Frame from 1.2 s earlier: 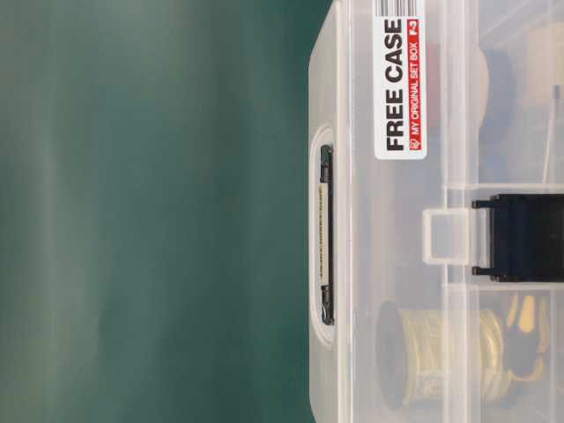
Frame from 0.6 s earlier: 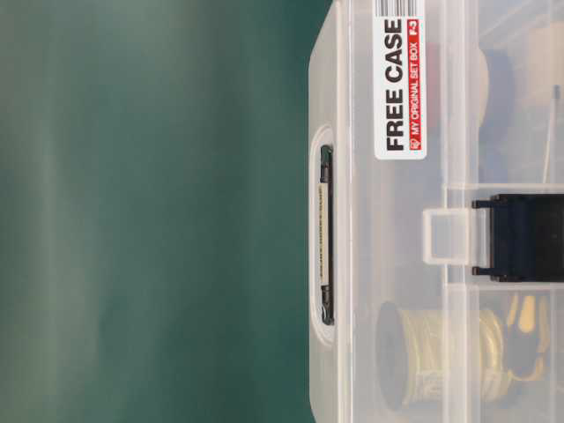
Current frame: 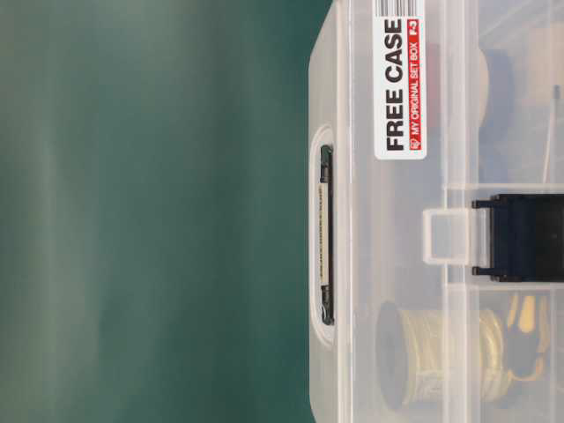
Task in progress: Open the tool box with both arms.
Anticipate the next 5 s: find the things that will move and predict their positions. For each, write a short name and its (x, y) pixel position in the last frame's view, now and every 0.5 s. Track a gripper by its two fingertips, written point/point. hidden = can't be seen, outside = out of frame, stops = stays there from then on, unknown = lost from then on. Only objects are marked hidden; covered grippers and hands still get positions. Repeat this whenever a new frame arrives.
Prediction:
translucent plastic tool box lid: (386, 220) (385, 219) (380, 218) (353, 218) (327, 218) (299, 219) (283, 221) (274, 224) (276, 226) (278, 227) (285, 227)
left gripper: outside outside outside outside outside outside outside outside outside (239, 410)/(229, 409) (252, 399)/(242, 397)
right gripper: outside outside outside outside outside outside outside (258, 18)/(247, 17) (258, 32)/(247, 32) (260, 45)/(249, 45) (265, 52)/(254, 54)

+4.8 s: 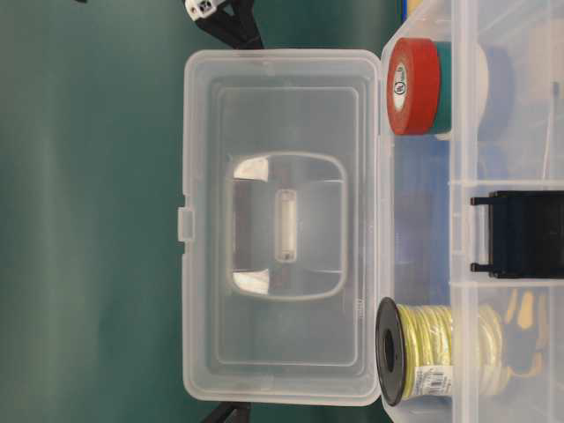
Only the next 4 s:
translucent plastic tool box lid: (281, 227) (290, 226) (299, 227) (309, 227) stops
left gripper: (247, 402)/(236, 401) (261, 394)/(250, 392) outside outside outside outside outside outside outside
right gripper: (262, 50)/(251, 51) (269, 56)/(258, 57) (279, 37)/(269, 41) (288, 18)/(280, 24) (310, 3)/(291, 21) outside outside outside outside

